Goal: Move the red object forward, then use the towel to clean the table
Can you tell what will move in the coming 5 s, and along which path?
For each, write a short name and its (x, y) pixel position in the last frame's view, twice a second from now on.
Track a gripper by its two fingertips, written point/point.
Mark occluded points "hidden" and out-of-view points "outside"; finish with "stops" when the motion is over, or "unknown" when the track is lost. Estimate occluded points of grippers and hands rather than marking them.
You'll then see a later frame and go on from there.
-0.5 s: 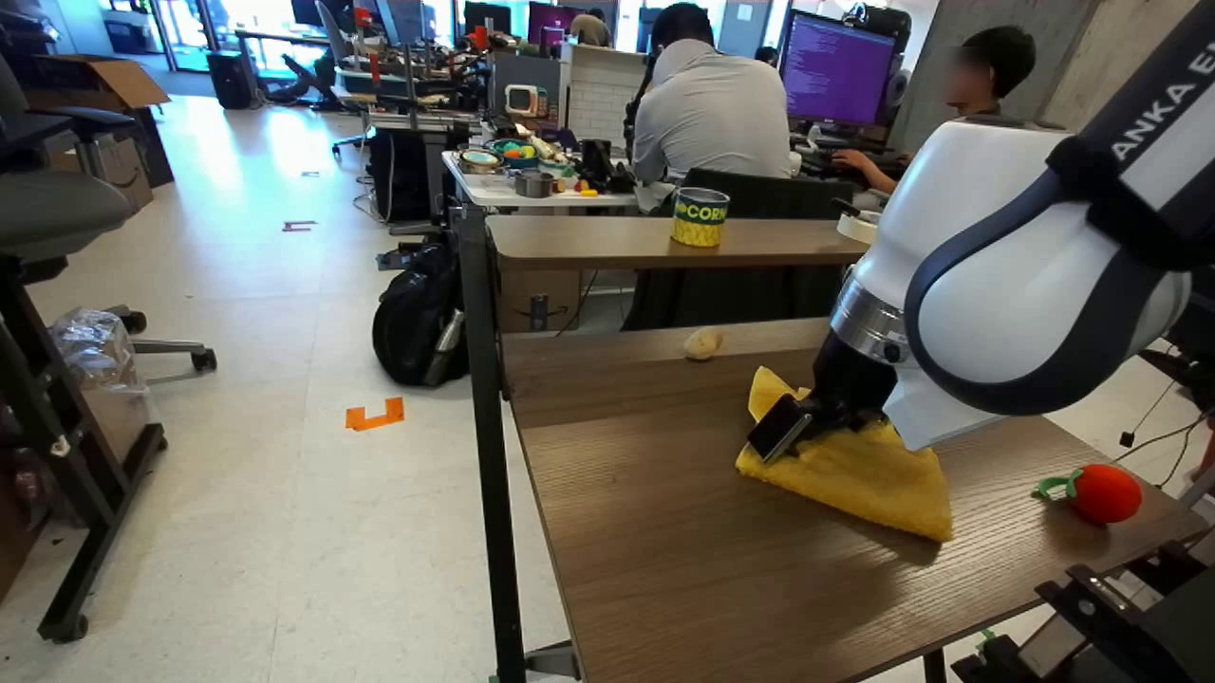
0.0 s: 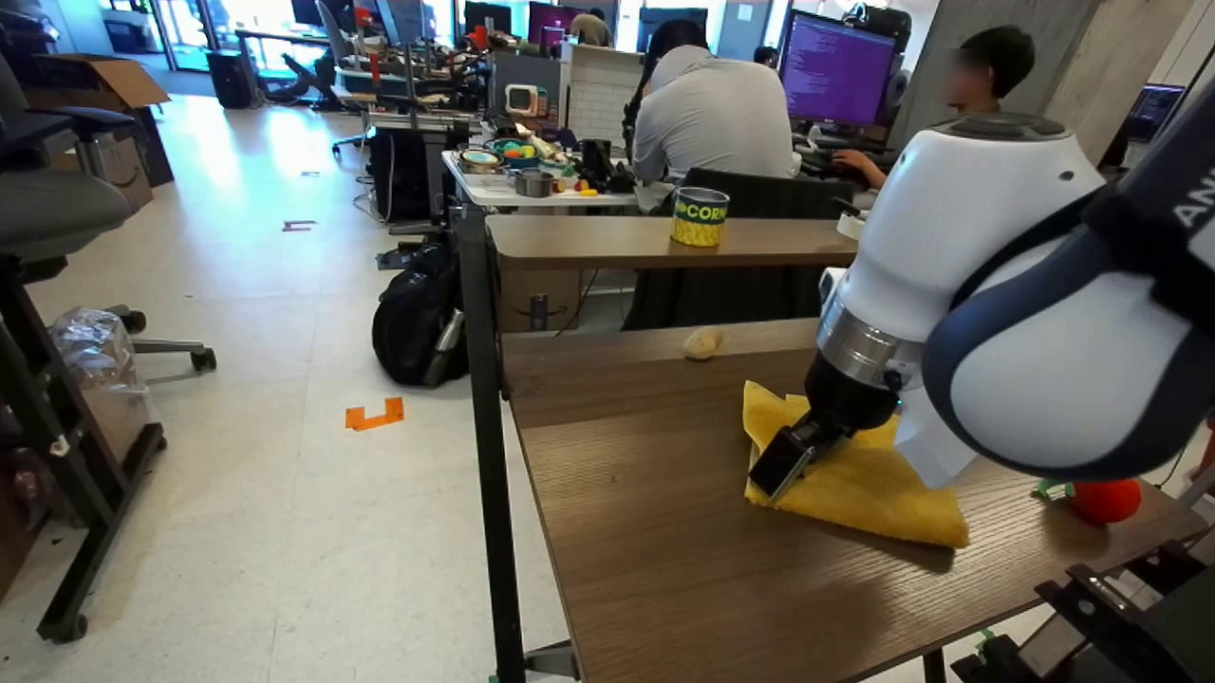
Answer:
yellow towel: (854, 465) (890, 440) (925, 415) (949, 390) (902, 373) (794, 395) (714, 460) (685, 506) (789, 460) (894, 419) (861, 427)
gripper: (829, 453)/(777, 493) (872, 480)/(824, 530) (908, 437)/(845, 452) (961, 391)/(898, 382) (901, 375)/(843, 354) (797, 386)/(737, 374) (723, 449)/(652, 464) (679, 490)/(604, 528) (798, 442)/(731, 452) (915, 424)/(847, 411) (883, 425)/(815, 407)

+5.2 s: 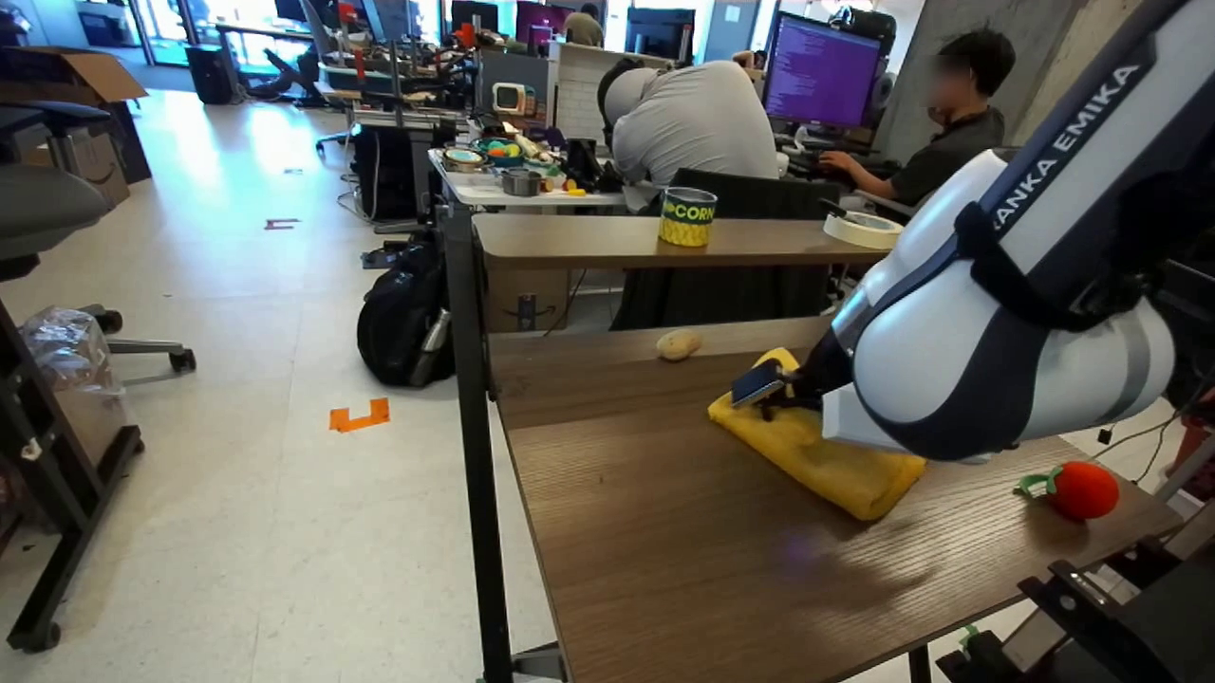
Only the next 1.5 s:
yellow towel: (822, 436) (731, 518) (680, 520) (632, 516)
gripper: (835, 436)/(765, 426) (745, 496)/(667, 518) (713, 467)/(632, 497) (735, 402)/(648, 418)

